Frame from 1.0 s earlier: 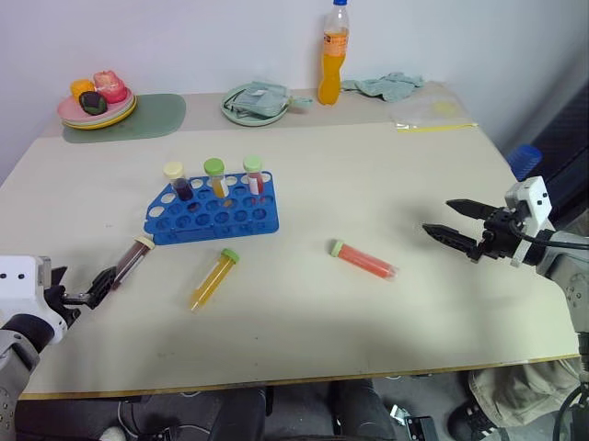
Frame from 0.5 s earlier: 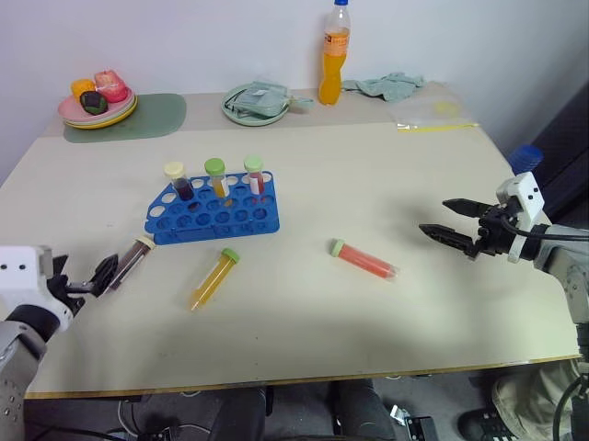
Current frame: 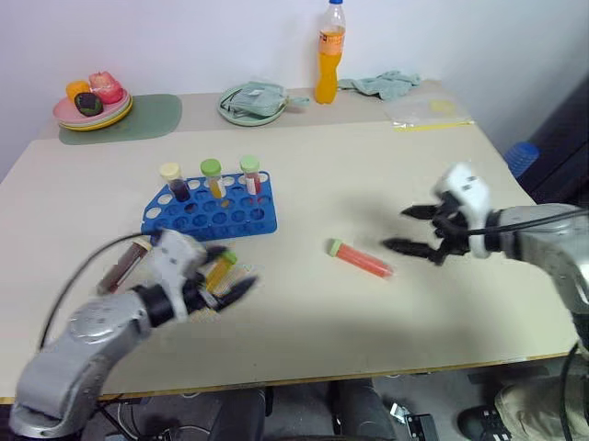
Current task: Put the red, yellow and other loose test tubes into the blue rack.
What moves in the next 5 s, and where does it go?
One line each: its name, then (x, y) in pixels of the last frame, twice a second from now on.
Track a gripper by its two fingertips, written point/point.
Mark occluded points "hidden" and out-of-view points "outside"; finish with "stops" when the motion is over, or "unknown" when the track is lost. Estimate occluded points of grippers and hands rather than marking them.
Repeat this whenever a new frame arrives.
red test tube with green cap: (363, 260) (363, 260) (358, 260) (270, 163) (246, 188) (241, 188) (243, 194) (246, 200) (250, 203) (256, 202) (264, 202)
yellow test tube with green cap: (211, 280) (211, 280) (211, 280) (205, 282) (205, 282) (205, 282) (205, 282) (205, 282) (204, 277) (199, 251) (186, 212)
left gripper: (227, 248)/(258, 277) (270, 282)/(290, 324) (272, 291)/(294, 337) (202, 236)/(237, 260) (159, 245)/(195, 266) (161, 249)/(197, 269) (167, 251)/(201, 269) (174, 250)/(204, 269) (195, 255)/(221, 274) (193, 235)/(215, 247) (178, 197)/(202, 202)
right gripper: (400, 212)/(381, 243) (363, 234)/(342, 262) (356, 246)/(342, 259) (277, 149)/(257, 161) (250, 175)/(232, 183) (244, 174)/(227, 183) (255, 178)/(239, 195) (272, 182)/(257, 212) (282, 210)/(272, 250) (283, 229)/(276, 271) (285, 244)/(281, 287)

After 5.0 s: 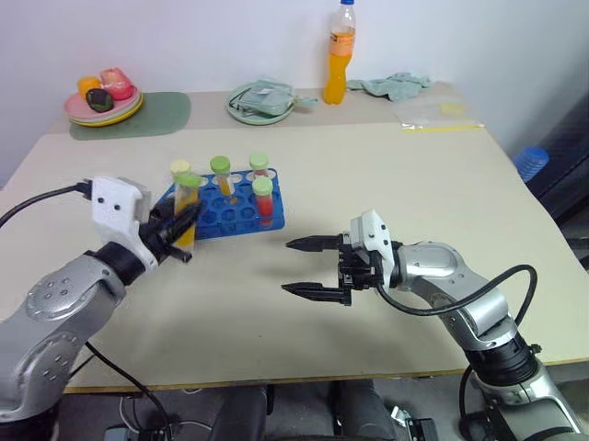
yellow test tube with green cap: (186, 212) (213, 185) (227, 185) (226, 188) (228, 191) (223, 206) (217, 207) (214, 207) (214, 207) (220, 206) (220, 206)
dark test tube with cream cap: hidden (133, 261) (131, 262) (131, 262) (133, 261) (129, 262) (123, 266) (121, 267) (91, 253) (122, 164) (160, 179)
left gripper: (178, 197)/(202, 202) (201, 174)/(224, 174) (217, 173)/(238, 174) (215, 176)/(236, 177) (216, 178)/(238, 180) (173, 173)/(212, 179) (98, 219)/(143, 231) (112, 244)/(145, 266) (85, 242)/(101, 251) (110, 155)/(136, 152) (149, 168)/(171, 165)
right gripper: (285, 244)/(281, 287) (291, 237)/(283, 275) (294, 237)/(284, 274) (294, 237)/(283, 274) (293, 237)/(283, 274) (290, 240)/(280, 277) (283, 242)/(275, 279) (282, 241)/(271, 278) stops

